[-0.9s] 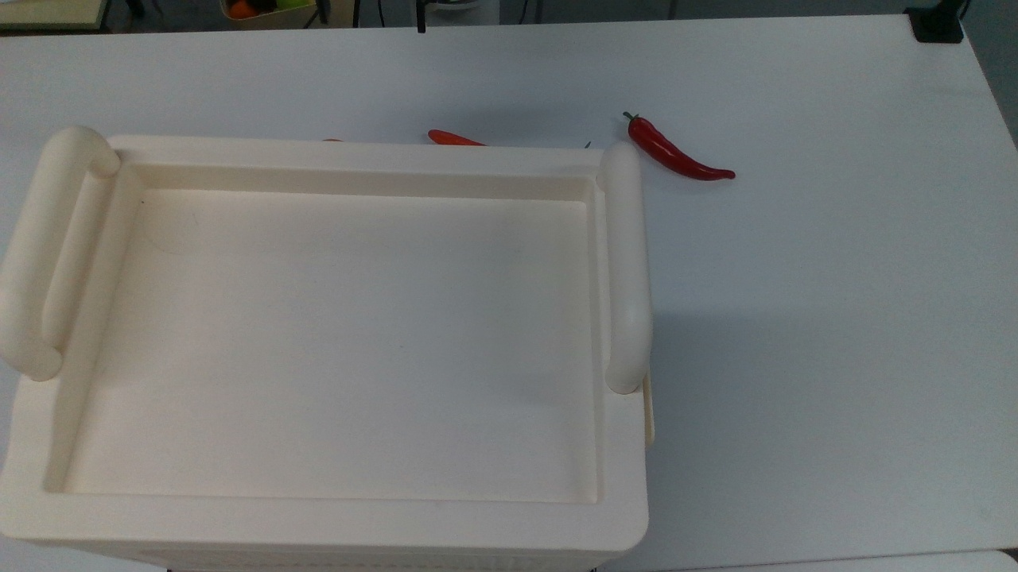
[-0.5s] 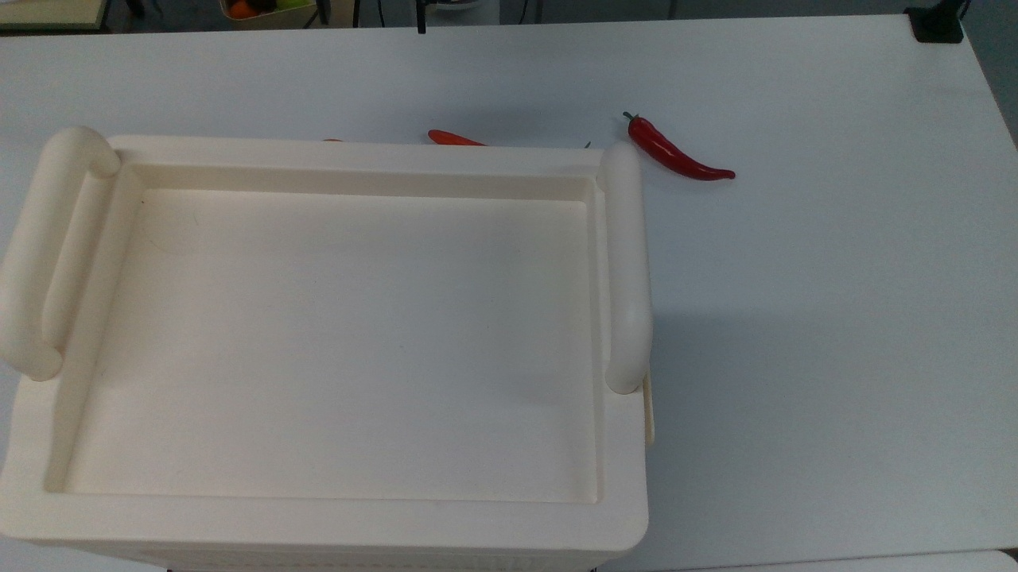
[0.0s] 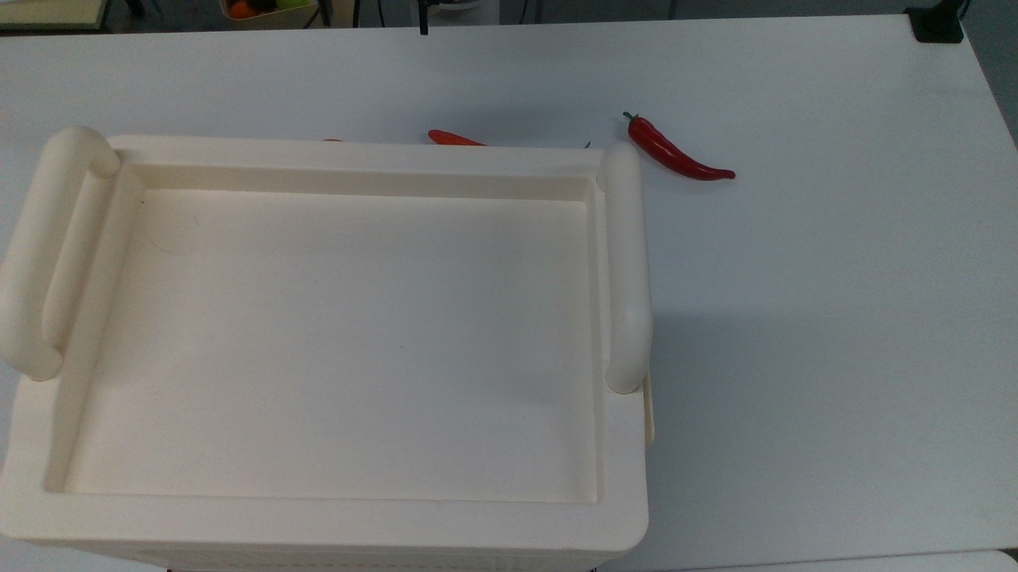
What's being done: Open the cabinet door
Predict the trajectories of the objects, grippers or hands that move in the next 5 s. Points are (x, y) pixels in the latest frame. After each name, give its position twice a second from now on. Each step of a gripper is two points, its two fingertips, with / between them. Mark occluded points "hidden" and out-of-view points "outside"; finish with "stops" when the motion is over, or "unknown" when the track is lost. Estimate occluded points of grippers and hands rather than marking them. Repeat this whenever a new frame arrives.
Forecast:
gripper: (337, 24)/(424, 31) (378, 59)/(470, 66) (423, 167)/(522, 171) (459, 195)/(560, 196) (473, 215)/(554, 226) (495, 225)/(552, 231) (501, 227)/(553, 233) (524, 230)/(547, 233) (524, 224)/(541, 226) (508, 183)/(548, 189) (472, 112)/(571, 128)

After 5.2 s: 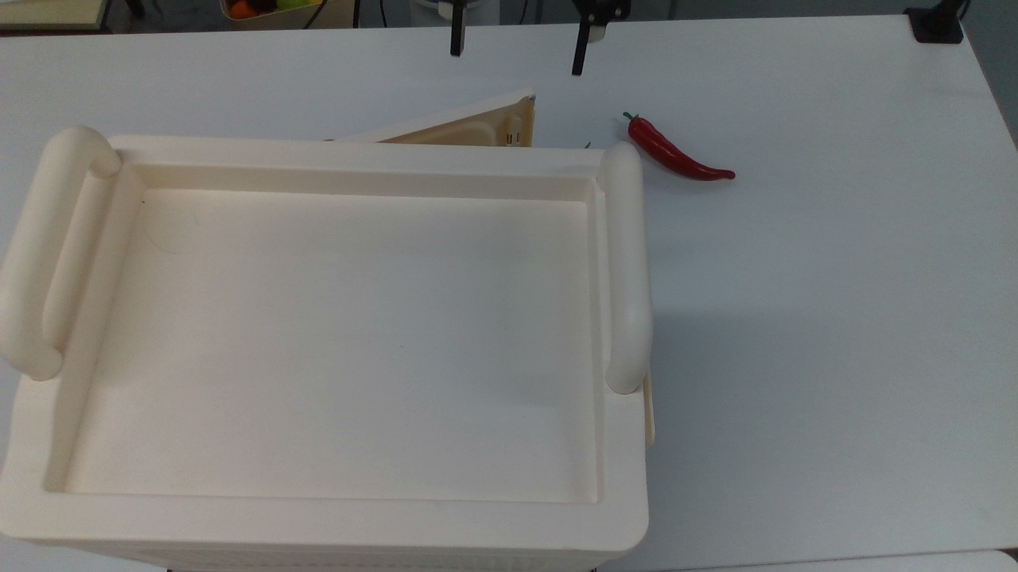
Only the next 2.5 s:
cream cabinet door: (375, 202) (372, 193) (362, 178) (312, 143) (228, 122) (186, 122)
gripper: (463, 57)/(571, 73) (476, 63)/(594, 74) (477, 120)/(588, 131) (372, 30)/(478, 46) (392, 49)/(491, 57) (395, 73)/(483, 77)

